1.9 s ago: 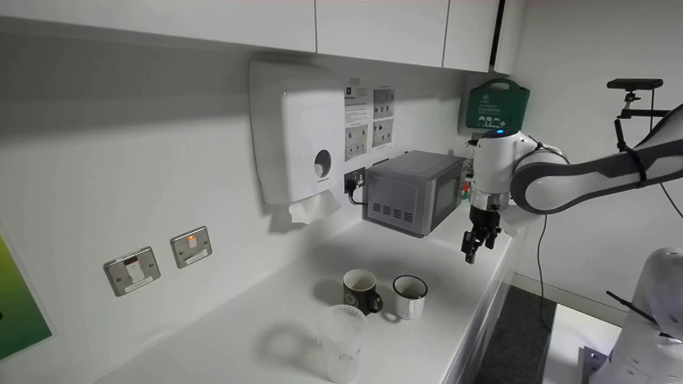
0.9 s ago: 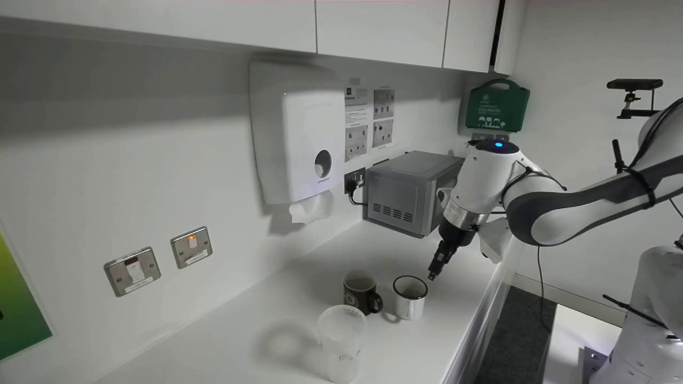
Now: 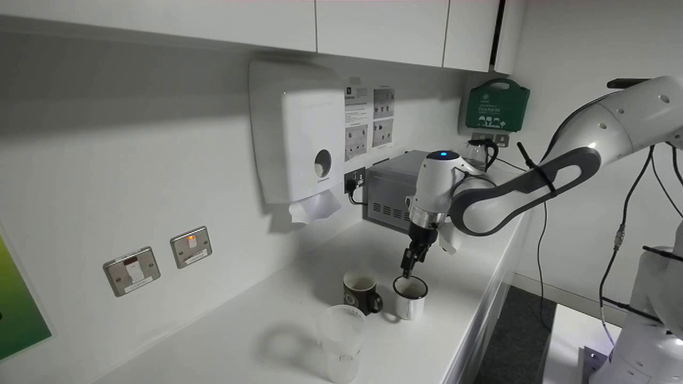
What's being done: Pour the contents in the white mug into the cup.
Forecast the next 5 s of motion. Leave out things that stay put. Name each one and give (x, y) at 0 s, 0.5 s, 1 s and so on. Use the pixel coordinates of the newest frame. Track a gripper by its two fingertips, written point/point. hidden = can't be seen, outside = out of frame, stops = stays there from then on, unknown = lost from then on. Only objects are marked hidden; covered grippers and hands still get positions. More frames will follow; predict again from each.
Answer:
white mug with dark rim: (410, 297) (410, 296) (410, 295) (411, 293) (411, 291) (412, 291) (413, 292) (414, 291) (415, 285) (416, 279) (411, 280)
gripper: (419, 261)/(405, 276) (415, 269)/(401, 285) (418, 271)/(403, 286) (420, 275)/(405, 289) (420, 283)/(413, 290) (419, 287)/(418, 288) (424, 287)/(423, 288) (425, 286)/(424, 287) (424, 276)/(423, 278) (423, 267)/(422, 269) (416, 264)/(415, 266)

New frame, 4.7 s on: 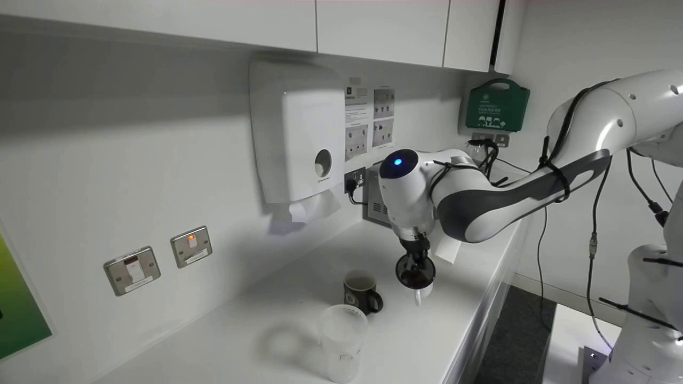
white mug with dark rim: (416, 277) (408, 281) (406, 284) (406, 286) (406, 286) (405, 287) (405, 295) (406, 291) (401, 279) (391, 276) (381, 277)
gripper: (422, 265)/(421, 266) (412, 266)/(412, 268) (410, 271)/(409, 273) (410, 271)/(409, 273) (410, 271)/(409, 273) (410, 272)/(409, 274) (411, 283)/(410, 285) (413, 276)/(412, 278) (408, 262)/(408, 264) (400, 256)/(399, 259) (391, 255)/(391, 258)

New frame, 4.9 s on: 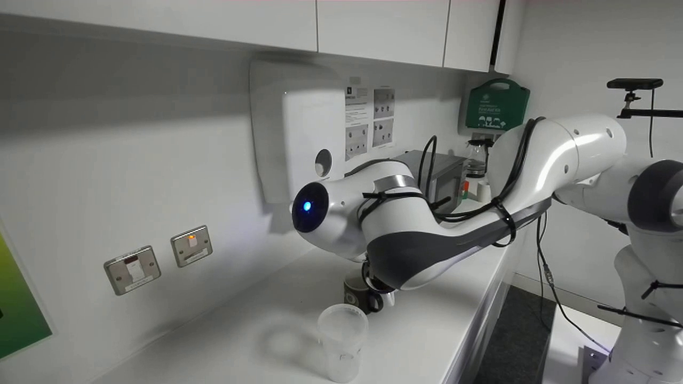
gripper: (392, 255)/(392, 258) (387, 255)/(386, 257) (383, 253)/(382, 255) (378, 251)/(377, 253) (375, 248)/(375, 250) (376, 251)/(375, 253) (374, 252)/(374, 254) (373, 250)/(373, 252) stops

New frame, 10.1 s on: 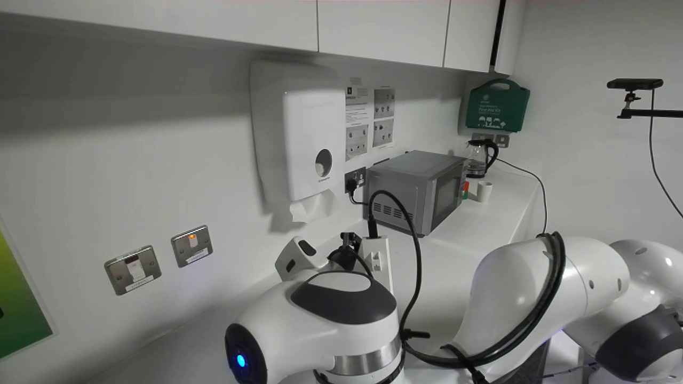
white mug with dark rim: hidden hidden (368, 276) (368, 274) (368, 265) (368, 258) (368, 254) (368, 252) (368, 249) stops
gripper: (367, 248)/(367, 251) (367, 252)/(367, 255) (366, 261)/(366, 264) (366, 258)/(366, 260) (365, 249)/(366, 252) (365, 243)/(365, 245) (364, 239)/(365, 241) (364, 236)/(364, 238) (363, 232)/(364, 235) stops

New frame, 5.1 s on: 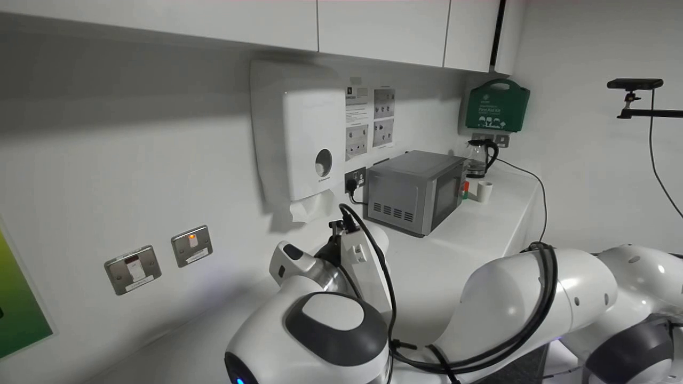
white mug with dark rim: (368, 244) (369, 242) (369, 240) (369, 238) (369, 237) (369, 236) (369, 236) (365, 233) (360, 232) (357, 231) (354, 229)
gripper: (363, 227)/(364, 229) (363, 225)/(363, 227) (363, 222)/(363, 224) (362, 220)/(363, 222) (362, 219)/(363, 221) (362, 217)/(363, 220) (362, 218)/(363, 220) (359, 214)/(359, 216) (354, 214)/(354, 216) (350, 212)/(351, 215) (347, 210)/(348, 213)

